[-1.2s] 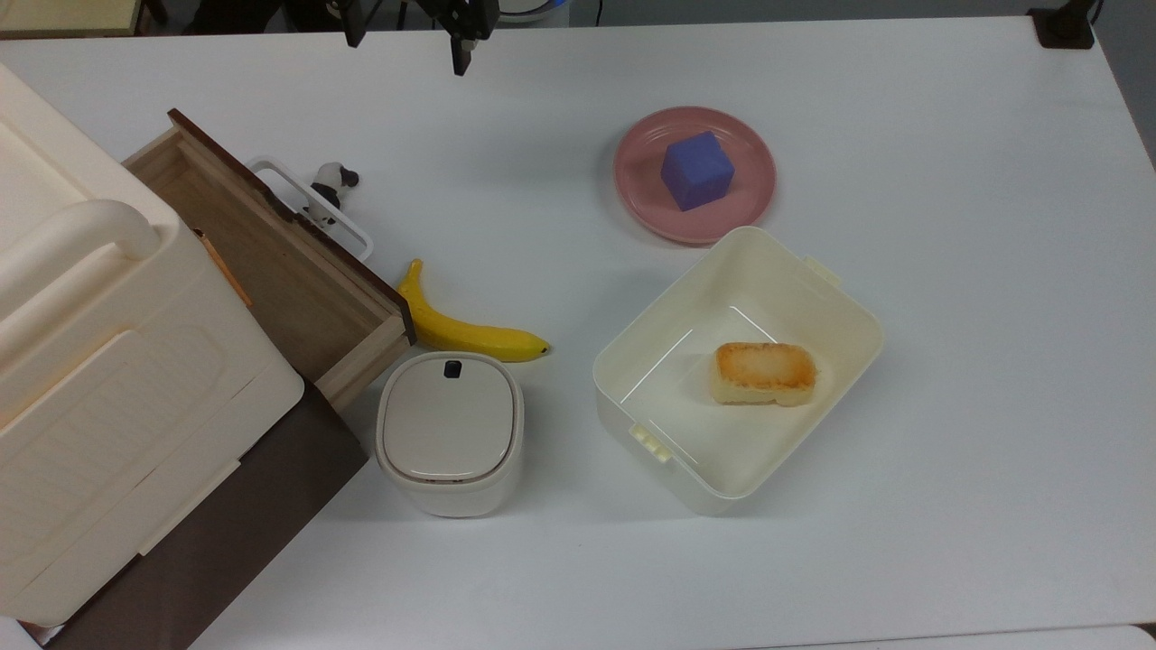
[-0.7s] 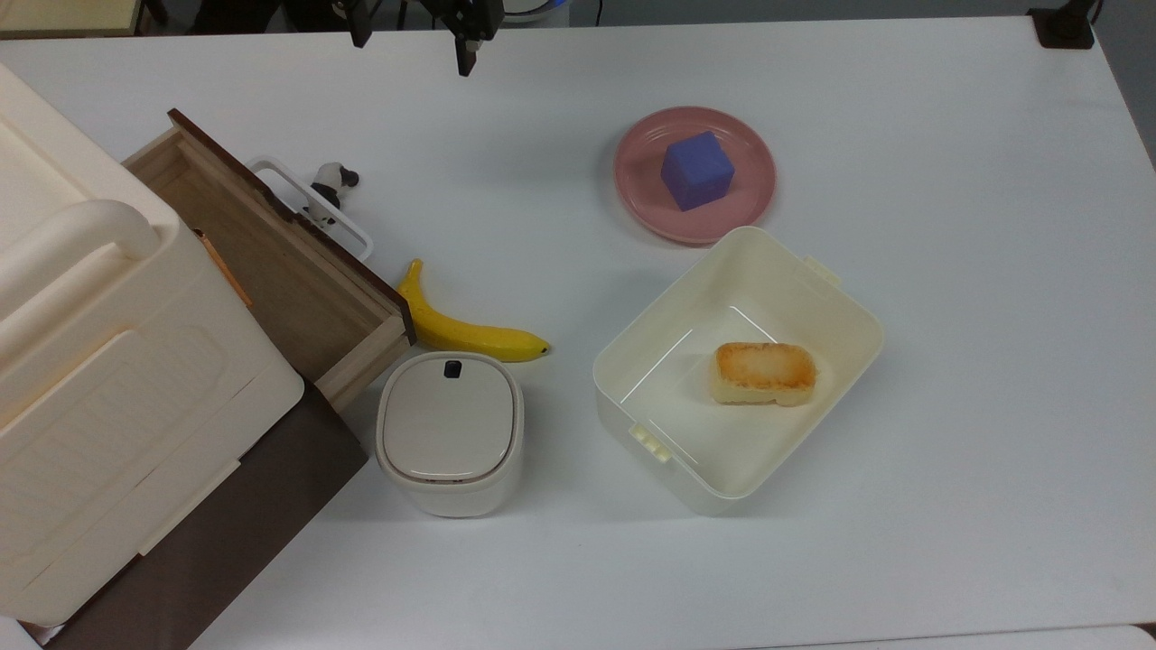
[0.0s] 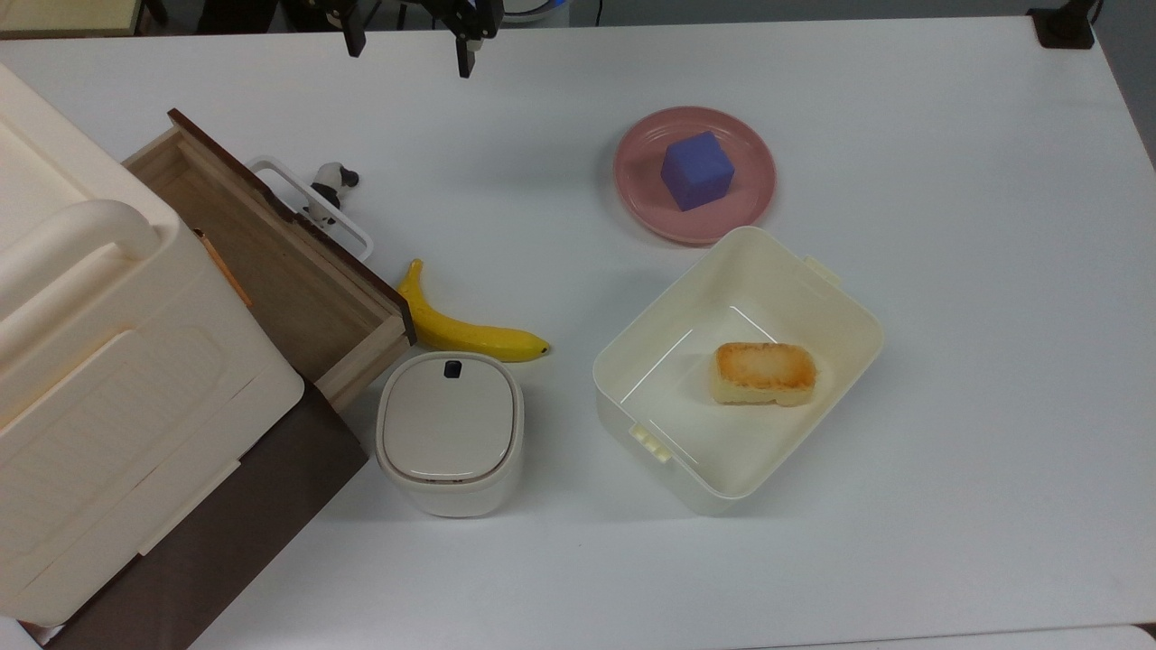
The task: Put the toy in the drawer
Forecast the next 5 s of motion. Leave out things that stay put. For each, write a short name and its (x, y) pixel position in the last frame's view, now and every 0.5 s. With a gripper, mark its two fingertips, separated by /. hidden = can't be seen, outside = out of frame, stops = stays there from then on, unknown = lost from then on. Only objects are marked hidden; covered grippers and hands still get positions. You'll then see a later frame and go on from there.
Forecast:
gripper: (362, 48)/(460, 66) (360, 47)/(459, 64) (370, 80)/(461, 98) (374, 123)/(457, 140) (321, 116)/(400, 140) (290, 143)/(364, 169) (282, 154)/(351, 178) (277, 174)/(337, 194) (276, 185)/(325, 201) (288, 193)/(317, 203) (313, 193)/(343, 203)

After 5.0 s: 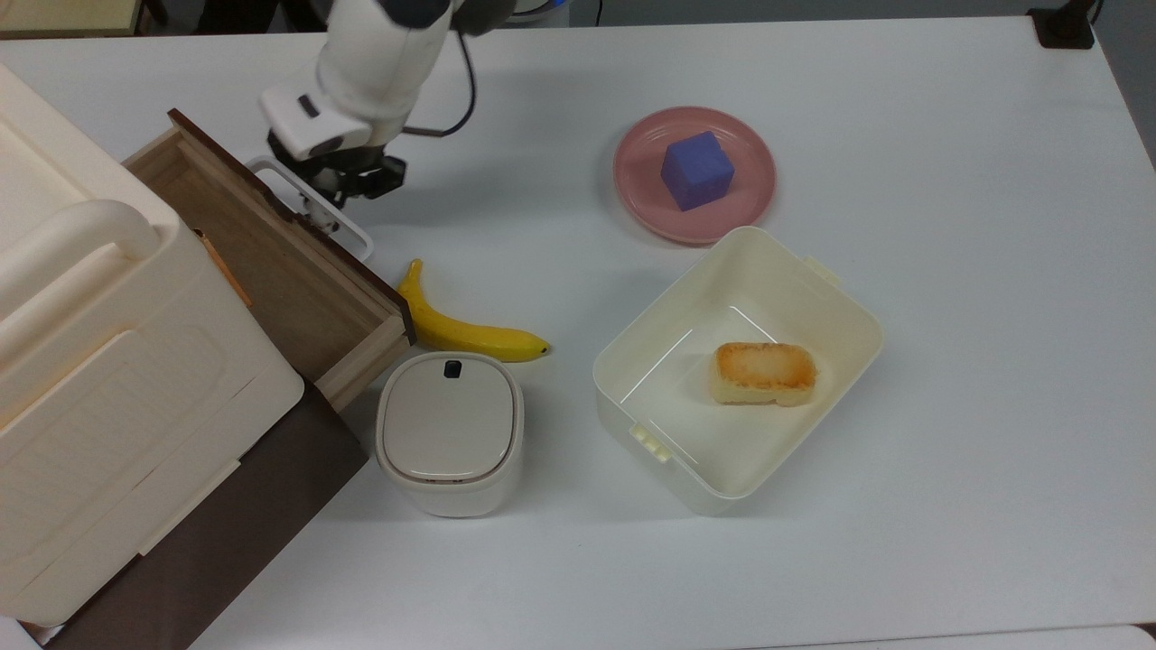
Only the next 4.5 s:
black and white toy panda: (323, 199) (375, 164) (293, 163) (209, 186) (188, 201) stops
gripper: (309, 194)/(339, 204) (362, 153)/(396, 166) (282, 140)/(317, 157) (195, 173)/(223, 195) (155, 152)/(220, 206) (163, 124)/(232, 182) (252, 24)/(345, 57) outside/(459, 1) outside/(458, 2) (361, 20)/(461, 40)

